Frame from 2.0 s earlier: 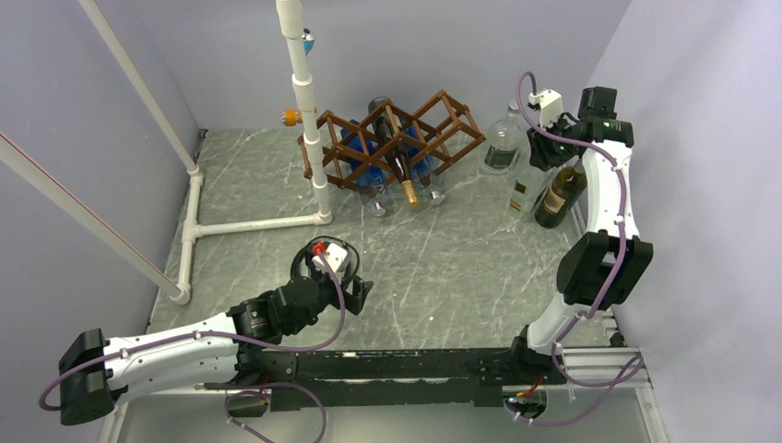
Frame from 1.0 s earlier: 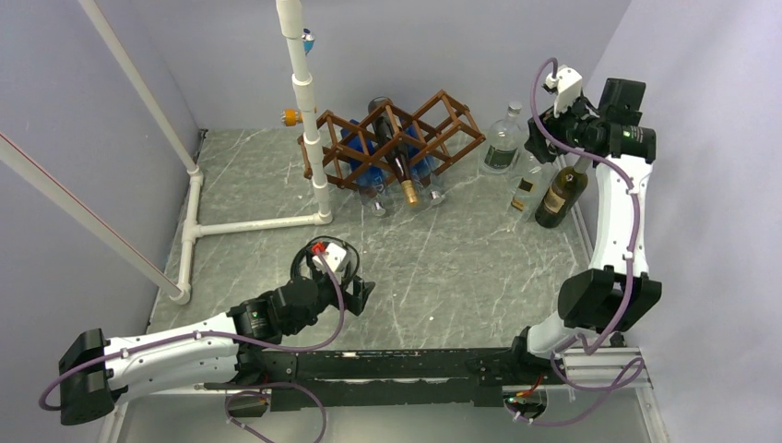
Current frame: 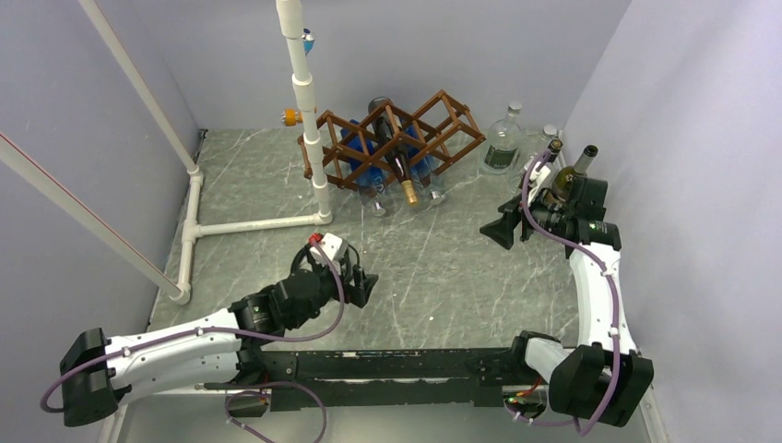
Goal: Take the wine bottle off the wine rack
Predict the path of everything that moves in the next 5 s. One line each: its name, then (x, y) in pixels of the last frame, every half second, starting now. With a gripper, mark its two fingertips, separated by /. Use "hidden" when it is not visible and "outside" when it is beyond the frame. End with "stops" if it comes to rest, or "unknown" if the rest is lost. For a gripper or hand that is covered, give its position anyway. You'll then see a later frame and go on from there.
blue square glass bottle: (367, 168) (367, 168) (367, 168) (367, 168) (367, 168) (367, 168) (367, 168) (367, 168) (367, 168) (368, 174) (370, 186)
robot's left gripper: (345, 259)/(376, 275) (351, 237)/(383, 240) (361, 222)/(396, 217) (352, 216)/(384, 209) (355, 204)/(386, 195) (355, 201)/(385, 191) (356, 198)/(385, 187) (358, 202)/(384, 190) (362, 199)/(382, 188) (362, 201)/(382, 192) (363, 222)/(384, 215)

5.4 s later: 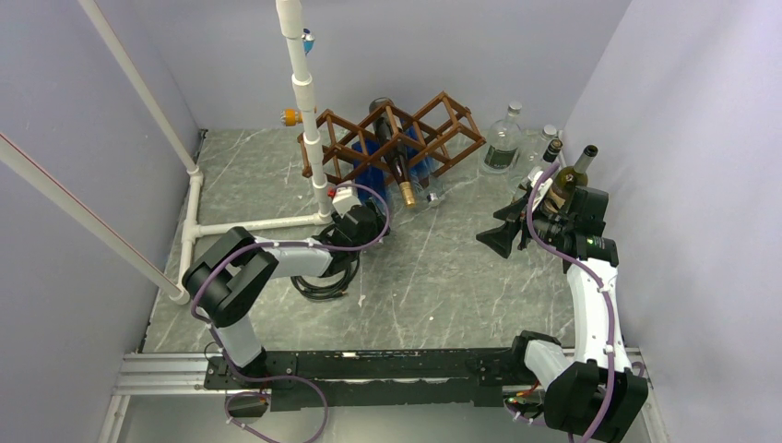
blue square glass bottle: (371, 196) (370, 191) (370, 186) (370, 189) (372, 203) (373, 208) (374, 211) (374, 212) (373, 215) (370, 225) (367, 236)
robot's left gripper: (364, 226)/(384, 219) (364, 224)/(384, 217) (364, 218)/(384, 210) (365, 219)/(385, 212) (365, 234)/(391, 229) (359, 236)/(390, 232) (357, 221)/(387, 217) (362, 219)/(387, 215) (361, 221)/(386, 217) (358, 231)/(383, 228) (354, 245)/(377, 242)

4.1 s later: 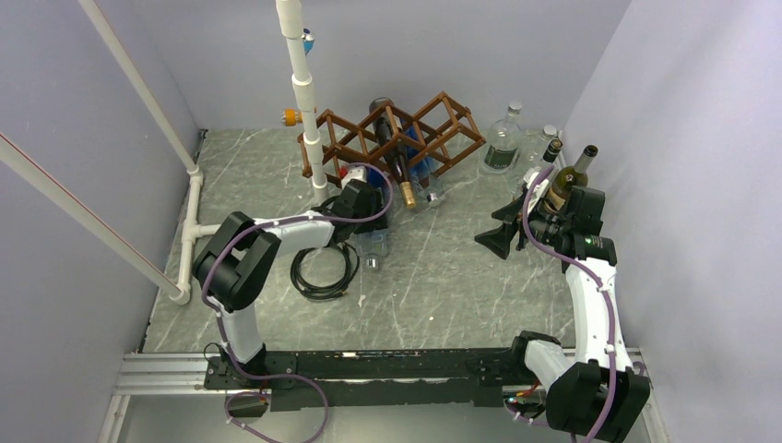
blue square glass bottle: (373, 215) (370, 227) (367, 238) (371, 245) (379, 248) (381, 247) (381, 247) (385, 249) (389, 262) (402, 279) (412, 293)
robot's left gripper: (360, 223)/(385, 219) (358, 234)/(382, 231) (354, 246)/(376, 244) (355, 250)/(377, 249) (368, 249)/(390, 251) (368, 254)/(394, 259) (367, 256)/(393, 262) (370, 255)/(391, 262) (372, 271)/(390, 284) (386, 282)/(398, 298) (397, 293)/(405, 312)
robot's right gripper: (476, 236)/(492, 214) (476, 236)/(492, 214) (476, 236)/(492, 214) (476, 236)/(492, 214) (476, 236)/(492, 214) (476, 236)/(492, 214) (476, 236)/(492, 214) (476, 236)/(492, 214) (471, 247)/(484, 225) (460, 287)/(460, 249) (456, 297)/(450, 261)

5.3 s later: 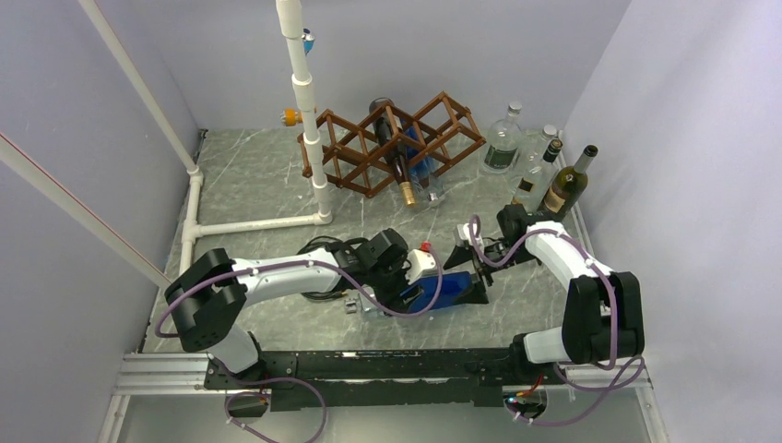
blue square glass bottle: (413, 294) (421, 292) (423, 291) (422, 291) (423, 292) (424, 292) (425, 291) (426, 290) stops
robot's left gripper: (399, 291)/(406, 311) (408, 286)/(414, 308) (408, 286)/(415, 307) (412, 284)/(419, 306) (409, 286)/(416, 308) (411, 282)/(417, 304) (409, 281)/(416, 303) (410, 283)/(417, 304) (409, 268)/(422, 298) (390, 259)/(405, 292) (366, 278)/(379, 313)

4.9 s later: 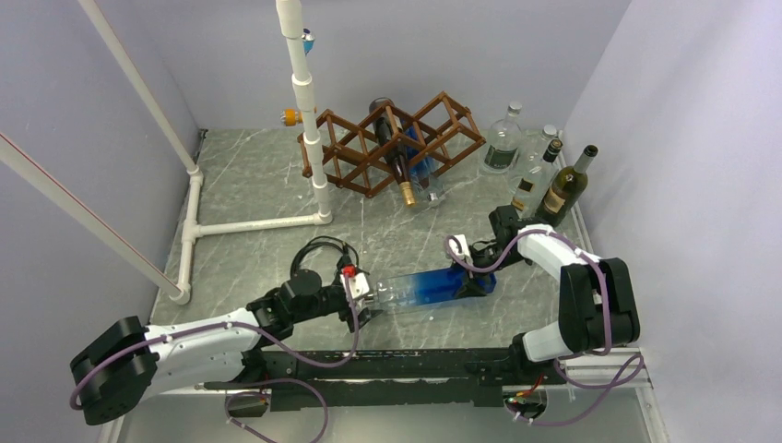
blue square glass bottle: (431, 288) (433, 290) (429, 284) (423, 280) (424, 277) (429, 273) (433, 269) (437, 265) stops
robot's left gripper: (369, 275)/(382, 310) (363, 277)/(376, 312) (368, 276)/(381, 313) (384, 267)/(396, 306) (395, 262)/(404, 294) (404, 259)/(412, 286) (416, 254)/(422, 280) (428, 242)/(434, 268) (439, 235)/(445, 259) (442, 237)/(447, 262) (437, 211)/(448, 251)
robot's right gripper: (454, 295)/(449, 274) (456, 298)/(449, 275) (454, 293)/(447, 270) (450, 292)/(443, 268) (449, 290)/(442, 266) (451, 291)/(443, 268) (447, 291)/(439, 263) (446, 282)/(438, 248) (438, 277)/(432, 242) (436, 273)/(431, 249) (436, 275)/(430, 251)

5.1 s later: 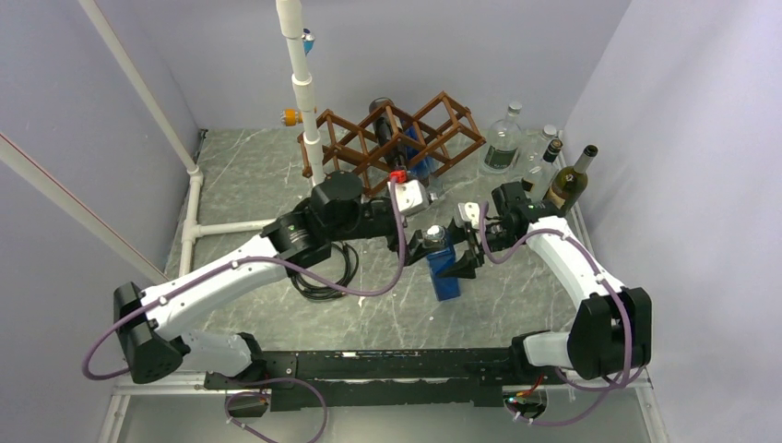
blue square glass bottle: (441, 266) (466, 252) (481, 227) (491, 199) (494, 185) (497, 177) stops
robot's left gripper: (431, 203)/(443, 245) (376, 198)/(398, 234) (349, 218)/(372, 252) (344, 213)/(368, 246) stops
robot's right gripper: (437, 274)/(431, 250) (457, 260)/(458, 237) (472, 229)/(482, 210) (480, 188)/(497, 176) (482, 174)/(502, 167) (489, 162)/(511, 160) (491, 158)/(513, 157) (490, 158)/(512, 157) (489, 155)/(514, 154) (494, 133)/(526, 130) (498, 117)/(538, 109)

